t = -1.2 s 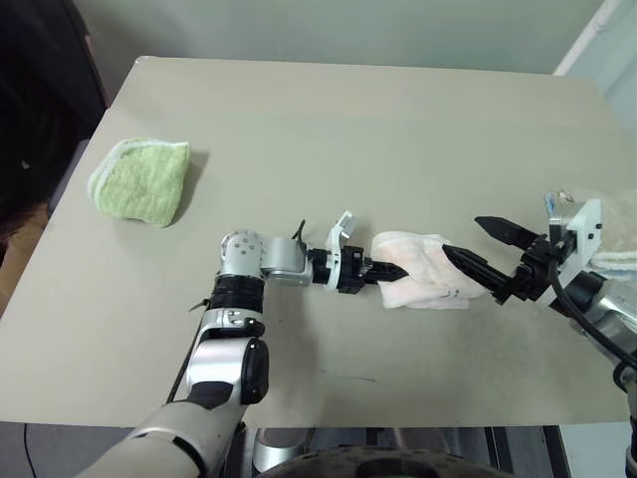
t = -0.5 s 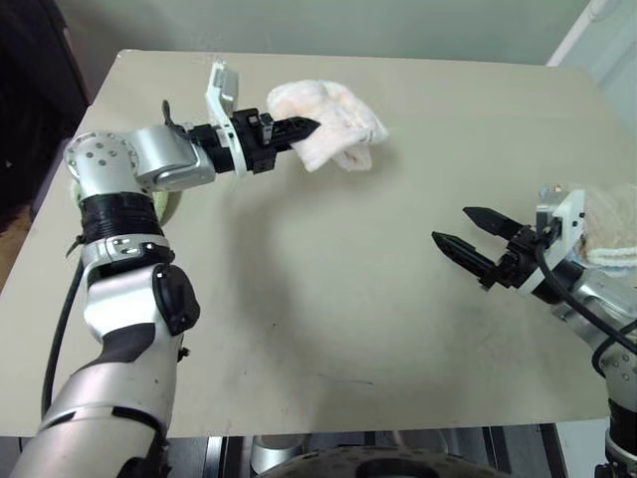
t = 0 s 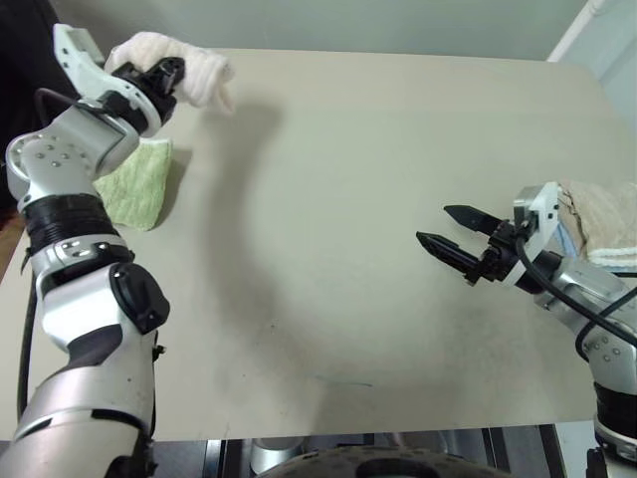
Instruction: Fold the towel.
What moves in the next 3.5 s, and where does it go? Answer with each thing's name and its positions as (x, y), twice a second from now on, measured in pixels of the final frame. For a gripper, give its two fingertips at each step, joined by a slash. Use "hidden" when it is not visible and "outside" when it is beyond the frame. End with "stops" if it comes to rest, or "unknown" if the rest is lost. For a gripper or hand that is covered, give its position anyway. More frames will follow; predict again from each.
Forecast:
pale pink towel: (171, 71) (98, 110) (85, 145) (80, 157) (87, 167) (79, 170) (71, 174) (71, 174)
left gripper: (182, 62)/(184, 72) (99, 95)/(102, 105) (86, 150)/(89, 160) (84, 161)/(91, 185) (94, 165)/(108, 206) (179, 182)/(193, 218) (288, 204)/(303, 230) (312, 239)/(316, 282)
right gripper: (444, 208)/(416, 234) (433, 210)/(408, 239) (423, 215)/(401, 247) (424, 217)/(402, 248) (425, 218)/(402, 249) (440, 220)/(414, 251) (458, 222)/(429, 254) (445, 232)/(414, 266)

